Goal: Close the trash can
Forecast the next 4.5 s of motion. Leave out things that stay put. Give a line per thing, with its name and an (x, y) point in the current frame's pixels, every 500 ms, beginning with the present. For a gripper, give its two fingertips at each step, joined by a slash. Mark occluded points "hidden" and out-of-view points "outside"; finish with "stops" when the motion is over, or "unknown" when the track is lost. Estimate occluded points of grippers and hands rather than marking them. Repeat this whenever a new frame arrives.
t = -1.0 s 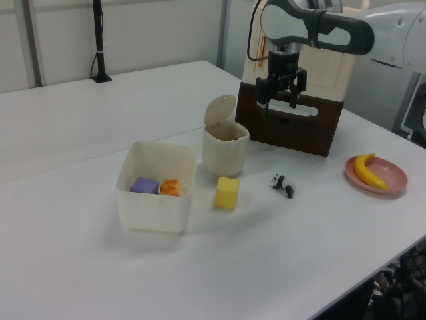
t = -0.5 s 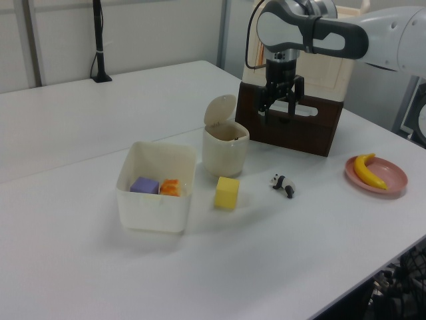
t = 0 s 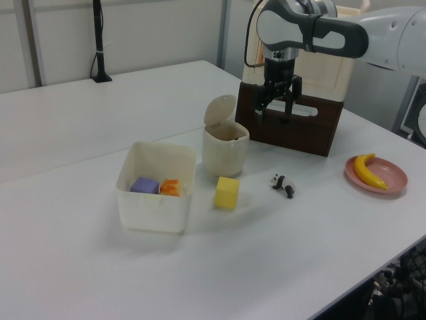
white trash can lid: (220, 110) (220, 110) (220, 110) (220, 110) (220, 110) (220, 110) (223, 115) (226, 127) (227, 132) (227, 132)
gripper: (287, 114)/(262, 121) (279, 118)/(260, 123) (263, 118)/(261, 118) (248, 96)/(248, 96) (222, 87)/(221, 87) (216, 88)/(215, 88) (225, 109)/(225, 109) (228, 131)/(228, 131) (229, 133)/(229, 133) (260, 133)/(251, 136)

